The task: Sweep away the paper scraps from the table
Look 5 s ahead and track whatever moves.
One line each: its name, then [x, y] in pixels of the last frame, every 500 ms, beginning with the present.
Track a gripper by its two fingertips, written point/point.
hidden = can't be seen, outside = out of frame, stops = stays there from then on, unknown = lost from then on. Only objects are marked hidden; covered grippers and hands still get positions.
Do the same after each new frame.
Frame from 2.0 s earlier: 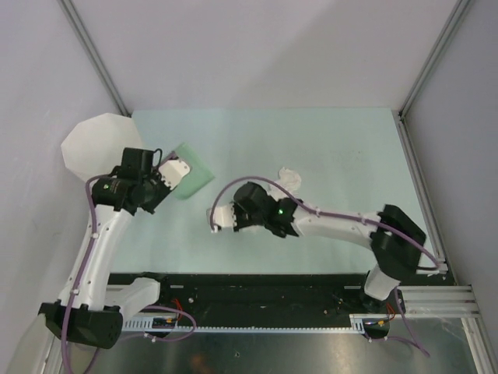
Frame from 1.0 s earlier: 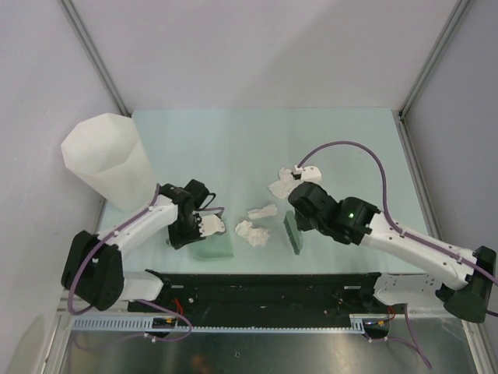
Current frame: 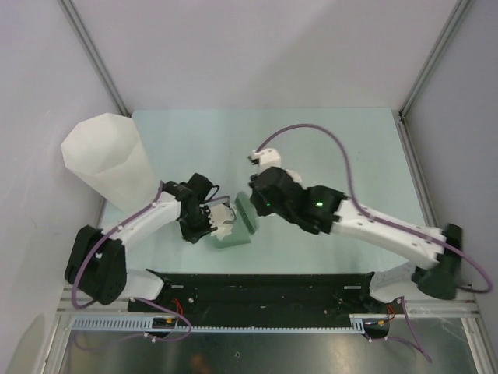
green dustpan: [226, 229] [210, 161] [132, 112] [84, 118] [64, 122] [54, 113] [87, 115] [137, 128] [210, 207] [215, 244] [229, 240]
green hand brush: [251, 210] [302, 185] [318, 183] [316, 187] [312, 190] [305, 191] hidden hidden hidden [306, 225] [253, 233]
crumpled white paper scrap: [223, 226] [205, 157] [125, 105] hidden hidden hidden hidden hidden hidden hidden hidden
narrow white paper scrap: hidden [262, 212] [262, 212] [262, 212] [262, 212] [262, 212] hidden hidden [266, 238] [264, 238] [225, 243]
robot's left gripper: [194, 237]/[195, 241] [196, 190]/[199, 194] [109, 138]/[115, 141] [46, 143]/[51, 148] [31, 141]/[34, 148] [25, 132]/[27, 139] [25, 115]/[29, 121] [98, 147]/[102, 152] [177, 216]/[178, 221] [185, 245]/[185, 250] [195, 244]/[196, 249]
robot's right gripper: [254, 197]/[255, 197] [327, 167]/[328, 167] [328, 175]/[329, 175] [323, 180]/[325, 180] [322, 180]/[323, 180] [312, 181]/[313, 180] [271, 201]/[272, 200] [256, 219]/[256, 218] [279, 214]/[280, 213] [308, 209]/[310, 209] [254, 221]/[255, 220]

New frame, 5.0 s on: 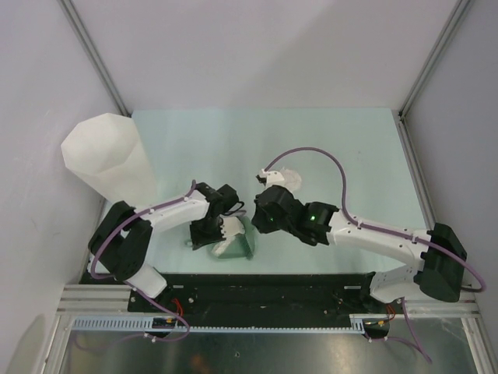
green dustpan: [228, 240] [246, 229] [193, 144] [91, 110] [61, 116] [55, 109] [40, 81] [94, 101] [193, 158] [225, 229] [227, 231]
green hand brush: [251, 235] [291, 199] [325, 199] [328, 202] [323, 202] [315, 198] [301, 187] hidden [301, 185] [313, 195] [301, 206]
narrow white paper scrap: [224, 244] [239, 230] [187, 155] hidden hidden hidden hidden hidden hidden hidden hidden
wide white paper scrap: [285, 183] [285, 183] [285, 183] [285, 183] [285, 183] [285, 183] [285, 183] hidden [273, 213] stops
robot's left gripper: [195, 244]/[196, 248] [213, 238]/[214, 243] [178, 162]/[182, 166] [55, 151]/[62, 155] [31, 143]/[33, 150] [23, 137]/[25, 143] outside [61, 122]/[67, 127] [165, 170]/[168, 175] [191, 234]/[192, 238] [196, 238]/[197, 242]
robot's right gripper: [254, 221]/[255, 220] [303, 191]/[304, 191] [343, 191]/[344, 192] [337, 194]/[338, 194] [331, 194]/[333, 194] [327, 192]/[328, 192] [297, 171]/[298, 171] [266, 202]/[267, 201] [295, 185]/[296, 184] [309, 181]/[310, 180] [300, 189]/[301, 188]

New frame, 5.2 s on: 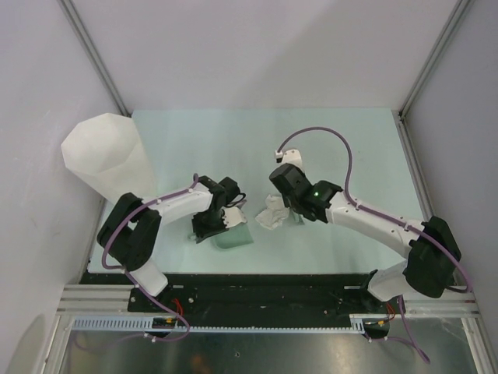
green dustpan: [228, 231] [230, 230] [232, 190] [201, 137] [131, 122] [70, 121] [50, 125] [45, 108] [92, 81] [225, 121] [270, 184]
green hand brush: [296, 210] [272, 207] [317, 194] [332, 191] [325, 192] [319, 194] [316, 196] [314, 196] [315, 196] [318, 197] [324, 198]
wide white paper scrap: [273, 213] [235, 225] [234, 187] [203, 135] [146, 128] [103, 134] hidden hidden hidden hidden hidden
robot's left gripper: [197, 237]/[198, 241] [199, 236]/[200, 241] [214, 218]/[216, 222] [175, 162]/[179, 166] [84, 148]/[90, 151] [39, 159]/[44, 164] [17, 150]/[20, 157] [6, 138]/[9, 144] [41, 101]/[48, 105] [215, 149]/[218, 153] [241, 202]/[243, 206]
robot's right gripper: [291, 193]/[292, 193] [277, 194]/[278, 194] [347, 176]/[348, 176] [340, 181]/[341, 181] [328, 182]/[329, 181] [325, 182]/[326, 182] [322, 184]/[323, 184] [319, 185]/[320, 185] [318, 185]/[320, 185] [324, 185]/[325, 185] [329, 187]/[331, 187]

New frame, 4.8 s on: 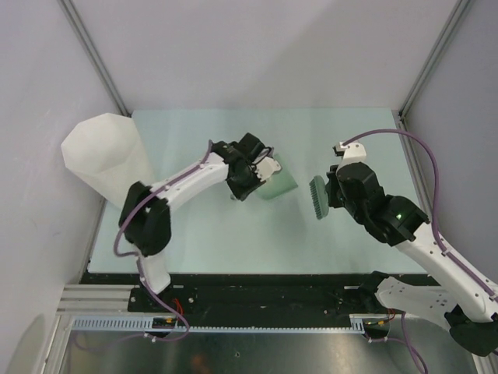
green dustpan: [271, 179] [268, 195] stops
green hand brush: [324, 197] [325, 198] [326, 195] [291, 177] [269, 185] [270, 199] stops
robot's left gripper: [241, 195]/[243, 198] [239, 206]/[245, 215] [240, 184]/[252, 205] [202, 179]/[221, 201] [178, 187]/[200, 205] [176, 185]/[199, 201] [178, 185]/[200, 202] [181, 192]/[202, 208] [179, 188]/[201, 199] [171, 181]/[196, 188] [169, 181]/[195, 187]
robot's right gripper: [329, 186]/[330, 186] [330, 188]/[331, 188] [331, 185]/[332, 185] [291, 159]/[292, 158] [261, 187]/[262, 186] [251, 214]/[263, 189] [253, 240]/[252, 214] [301, 180]/[318, 178] [352, 184]/[376, 192] [347, 188]/[372, 192] [346, 181]/[371, 183]

